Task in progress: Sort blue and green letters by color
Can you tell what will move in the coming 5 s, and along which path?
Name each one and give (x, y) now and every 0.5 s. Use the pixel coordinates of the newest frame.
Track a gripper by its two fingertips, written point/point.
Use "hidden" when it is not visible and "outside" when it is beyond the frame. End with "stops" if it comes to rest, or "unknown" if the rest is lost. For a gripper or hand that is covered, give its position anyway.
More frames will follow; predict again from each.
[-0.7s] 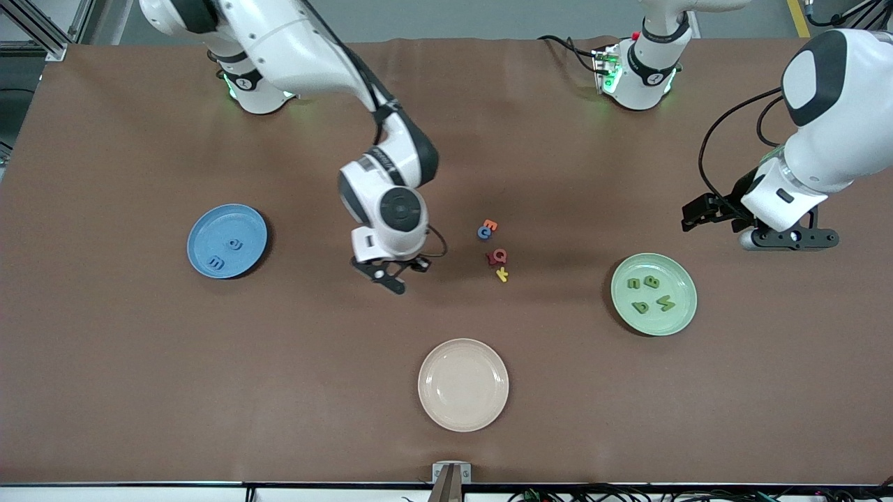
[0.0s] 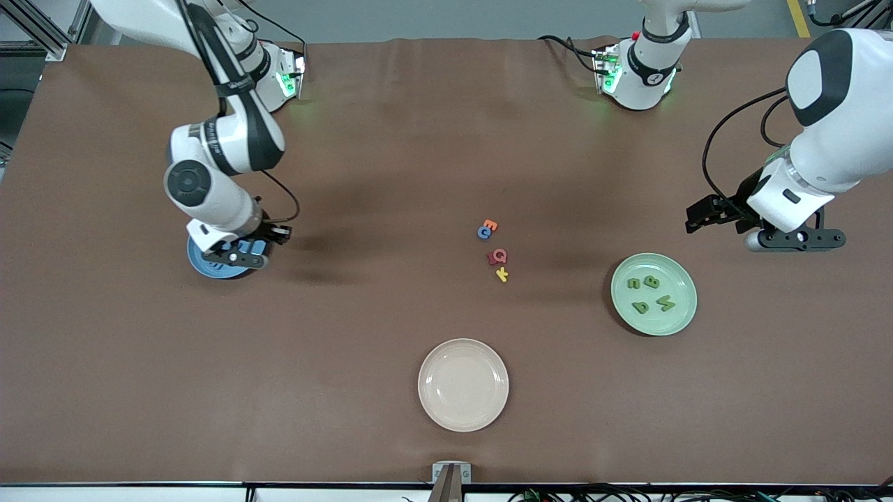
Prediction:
robot's left gripper: (689, 229)/(735, 229) (722, 198)/(772, 199) (752, 172)/(807, 173) (762, 171)/(817, 171) (763, 174)/(818, 174) (777, 189)/(834, 187) stops
robot's right gripper: (270, 240)/(281, 241) (221, 241)/(231, 241) (197, 235)/(225, 234) (266, 228)/(301, 235) (379, 219)/(414, 232) (439, 238)/(470, 254) (457, 232)/(488, 248) (459, 228)/(488, 243) (464, 224)/(491, 239) (474, 230)/(486, 236) (431, 233)/(443, 239)

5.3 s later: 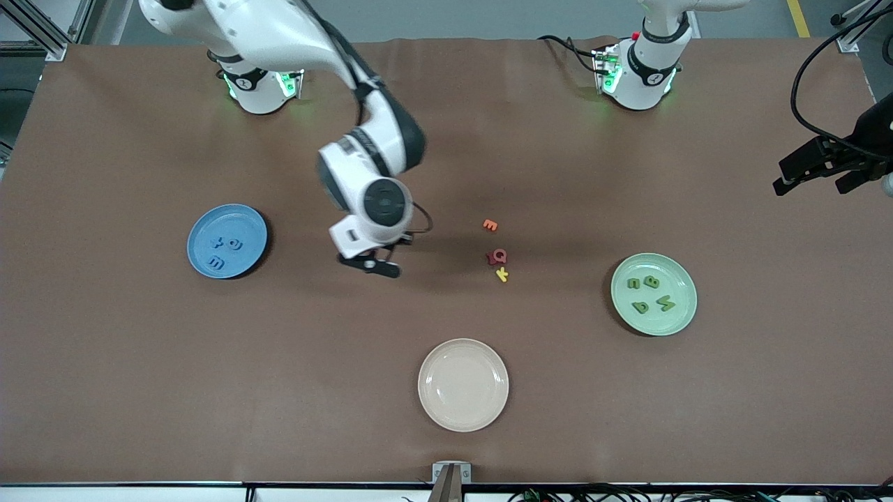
robot's right gripper: (373, 235)/(387, 239) (268, 227)/(284, 227) (219, 224)/(234, 223) (185, 220)/(213, 217) (145, 205)/(189, 201) (57, 190)/(113, 190) (46, 205)/(105, 204) (63, 196)/(117, 198) (47, 180)/(103, 182) (44, 174)/(101, 173) (37, 157)/(96, 155)

